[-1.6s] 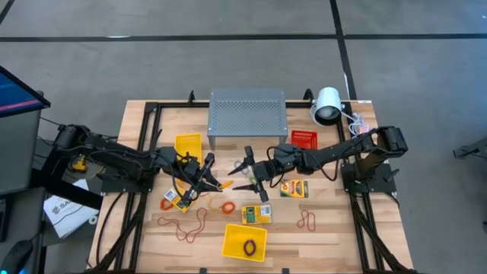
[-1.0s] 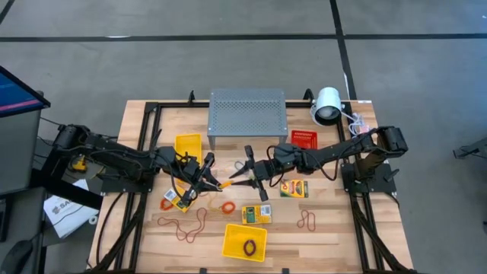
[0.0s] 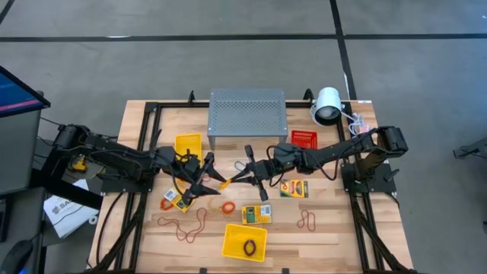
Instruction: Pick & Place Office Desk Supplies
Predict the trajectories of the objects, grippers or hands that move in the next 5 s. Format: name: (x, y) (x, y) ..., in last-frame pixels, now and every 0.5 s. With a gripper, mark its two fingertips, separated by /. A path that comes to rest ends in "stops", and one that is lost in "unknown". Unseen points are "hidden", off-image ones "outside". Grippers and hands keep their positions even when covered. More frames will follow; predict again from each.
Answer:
yellow coil hair tie: (225, 184) (233, 195) (240, 205) (245, 216) (248, 228) (248, 237) (248, 245) stops
robot's left gripper: (227, 182)/(221, 194) (228, 181)/(221, 195) (228, 178)/(223, 191) (229, 176)/(224, 189) (228, 176)/(224, 189) (228, 177)/(224, 189) (227, 180)/(223, 192) (227, 180)/(222, 193) (227, 181)/(222, 193) (225, 179)/(222, 191) (227, 167)/(226, 178)
robot's right gripper: (230, 181)/(230, 181) (234, 177)/(234, 177) (243, 196)/(243, 196) (251, 220)/(251, 220) (250, 227)/(250, 227) (254, 242)/(254, 242) (254, 242)/(253, 241) (256, 252)/(253, 245) (256, 241)/(250, 229) (260, 213)/(257, 200) (265, 184)/(263, 171)

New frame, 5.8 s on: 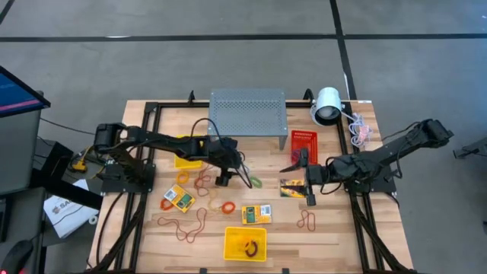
robot's left gripper: (241, 165)/(239, 175) (243, 168)/(239, 178) (241, 171)/(238, 181) (243, 171)/(240, 180) (243, 171)/(239, 181) (244, 174)/(240, 185) (245, 174)/(241, 184) (243, 174)/(240, 183) (245, 176)/(242, 186) (238, 187)/(234, 195) (240, 181)/(238, 190)

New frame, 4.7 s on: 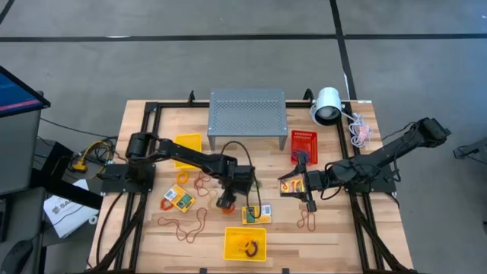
blue rubber band: hidden hidden hidden hidden hidden (241, 177) (240, 177) hidden (246, 167) (250, 166) (254, 165)
robot's left gripper: (237, 190)/(234, 199) (240, 175)/(239, 184) (237, 175)/(238, 184) (235, 174)/(236, 183) (234, 176)/(235, 184) (234, 180)/(234, 180) (233, 179)/(233, 179) (238, 172)/(238, 172) (246, 164)/(246, 164) (250, 159)/(250, 160) (253, 159)/(253, 159)
robot's right gripper: (280, 194)/(278, 180) (280, 194)/(278, 180) (280, 194)/(278, 180) (280, 194)/(278, 180) (280, 194)/(278, 180) (280, 194)/(278, 180) (280, 194)/(278, 180) (279, 193)/(277, 179) (261, 181)/(262, 169) (256, 170)/(259, 160) (256, 169)/(258, 159)

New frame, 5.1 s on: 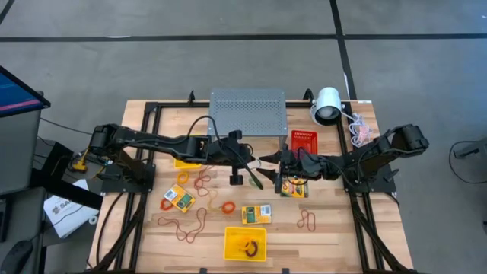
blue rubber band: (254, 164) (255, 164) (255, 164) (255, 164) (266, 164) (280, 163) (294, 163) (299, 155) (302, 151) stops
robot's left gripper: (253, 159)/(253, 159) (254, 161)/(254, 161) (254, 160)/(254, 162) (255, 158)/(254, 170) (244, 156)/(243, 169) (222, 160)/(220, 174) (218, 166)/(215, 179) stops
robot's right gripper: (256, 169)/(258, 159) (257, 163)/(257, 162) (256, 165)/(257, 165) (257, 165)/(257, 165) (271, 162)/(271, 162) (294, 156)/(294, 156) (299, 160)/(299, 160) (305, 149)/(305, 149) (307, 144)/(307, 144) (304, 146)/(304, 146) (302, 150)/(303, 149)

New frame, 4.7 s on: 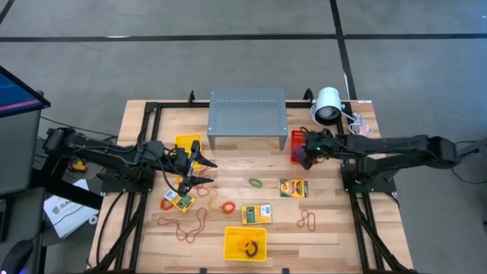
robot's left gripper: (218, 167)/(215, 180) (218, 167)/(215, 180) (218, 168)/(215, 180) (218, 168)/(215, 180) (218, 167)/(215, 180) (218, 167)/(215, 180) (211, 169)/(208, 180) (210, 176)/(206, 187) (210, 179)/(206, 190) (217, 187)/(215, 196) (229, 199)/(229, 205)
robot's right gripper: (303, 147)/(303, 147) (302, 150)/(302, 150) (298, 151)/(302, 146) (292, 148)/(299, 141) (289, 140)/(295, 132) (284, 151)/(287, 141) (282, 180)/(282, 167) (268, 189)/(268, 177) (264, 193)/(264, 181) (265, 202)/(265, 190) (266, 201)/(266, 189)

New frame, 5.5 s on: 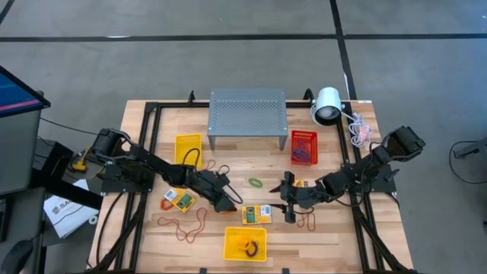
robot's left gripper: (233, 206)/(236, 210) (233, 205)/(238, 210) (240, 212)/(245, 217) (238, 213)/(244, 218) (239, 211)/(244, 216) (240, 210)/(245, 216) (242, 212)/(247, 217) (244, 214)/(246, 216) (247, 214)/(247, 214) (249, 210)/(249, 210) (248, 206)/(248, 206)

